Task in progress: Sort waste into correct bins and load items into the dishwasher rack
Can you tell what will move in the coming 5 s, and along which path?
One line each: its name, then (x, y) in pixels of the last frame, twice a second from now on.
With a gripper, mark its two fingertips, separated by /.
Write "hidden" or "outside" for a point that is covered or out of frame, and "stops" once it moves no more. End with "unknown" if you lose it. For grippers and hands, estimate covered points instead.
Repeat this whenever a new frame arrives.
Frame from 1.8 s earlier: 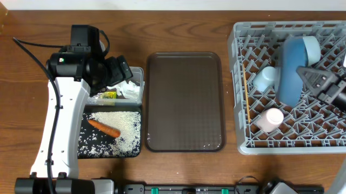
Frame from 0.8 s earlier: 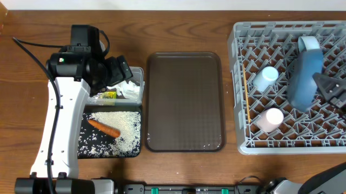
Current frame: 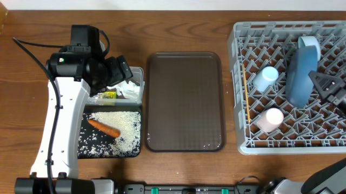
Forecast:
dark blue bowl: (301, 77) (310, 88) (317, 99) (316, 103) stops
robot's right gripper: (313, 73)/(313, 73) (337, 91)/(336, 92) outside outside (255, 74)/(272, 82) (235, 81)/(256, 83) (235, 81)/(257, 84) (236, 81)/(257, 83) (254, 82)/(285, 75) (289, 139)/(338, 125) (279, 133)/(322, 122)

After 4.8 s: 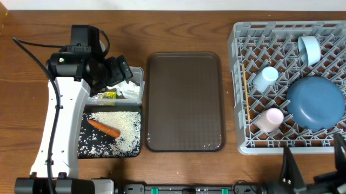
robot's left gripper: (103, 85)/(128, 73) (103, 85)/(128, 73) (103, 85)/(128, 73) (103, 85)/(128, 73) (103, 85)/(128, 73) (103, 85)/(128, 73) (103, 85)/(128, 73) (103, 85)/(128, 73) (89, 94)/(119, 85) (78, 134)/(109, 133) (97, 115)/(124, 116)
robot's right gripper: (286, 144)/(333, 132) (268, 116)/(308, 106) (254, 108)/(288, 100) (246, 110)/(276, 103) (243, 114)/(271, 108) stops

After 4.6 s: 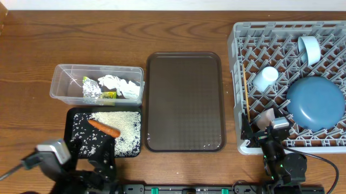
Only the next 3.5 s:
robot's left gripper: (82, 138)/(113, 137) (99, 111)/(125, 113) (104, 103)/(128, 105) (106, 110)/(129, 108) (104, 110)/(130, 111) stops

